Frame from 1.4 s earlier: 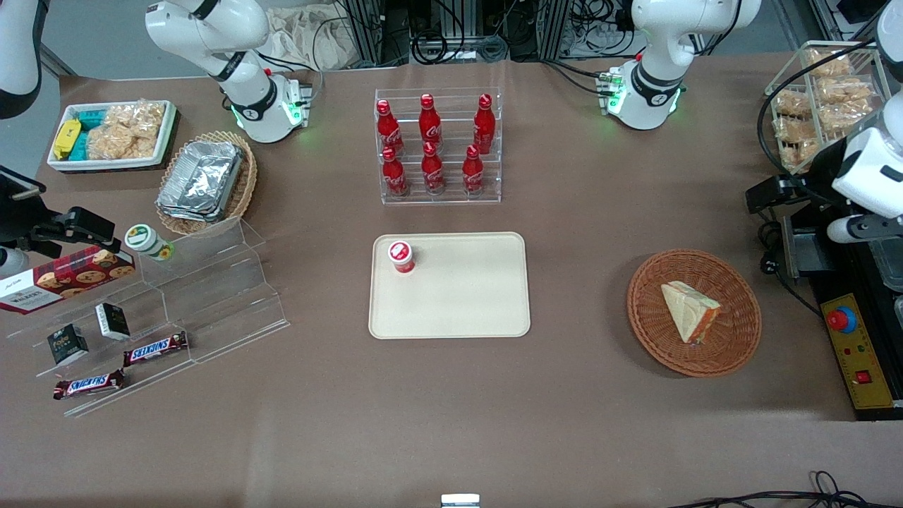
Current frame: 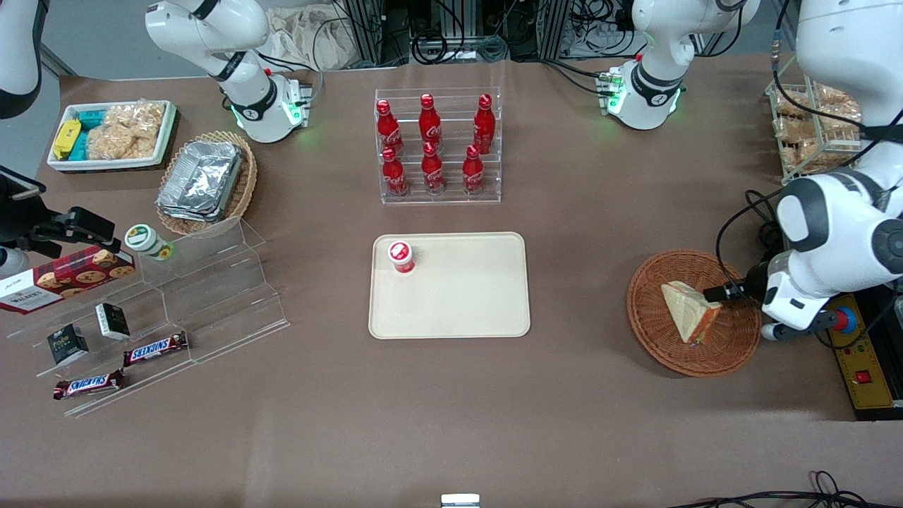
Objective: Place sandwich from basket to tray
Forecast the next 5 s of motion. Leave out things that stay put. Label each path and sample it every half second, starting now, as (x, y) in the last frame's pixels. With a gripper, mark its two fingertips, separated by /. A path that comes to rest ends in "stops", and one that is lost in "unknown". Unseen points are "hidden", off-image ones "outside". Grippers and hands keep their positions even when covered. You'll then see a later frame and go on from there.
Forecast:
triangular sandwich: (690, 309) (689, 309) (687, 309) (684, 309) (683, 309) (683, 309) (688, 311) (721, 263) (681, 214) hidden hidden
gripper: (709, 303)/(745, 292) (692, 311)/(726, 301) (697, 313)/(731, 303) (689, 328)/(723, 318) (688, 329)/(722, 320) (685, 323)/(720, 315) (695, 325)/(712, 320) (736, 281)/(748, 279) (667, 217)/(675, 216) (536, 242)/(543, 240) (511, 295)/(517, 293)

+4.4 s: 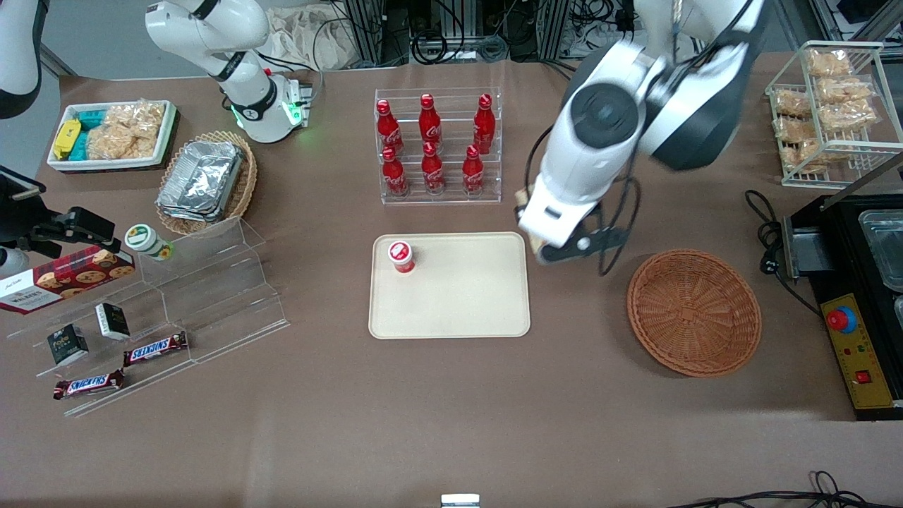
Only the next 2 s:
gripper: (545, 232)/(553, 230) (512, 291)/(518, 289) (500, 301)/(512, 298) (520, 298)/(560, 280) (620, 276)/(668, 256)

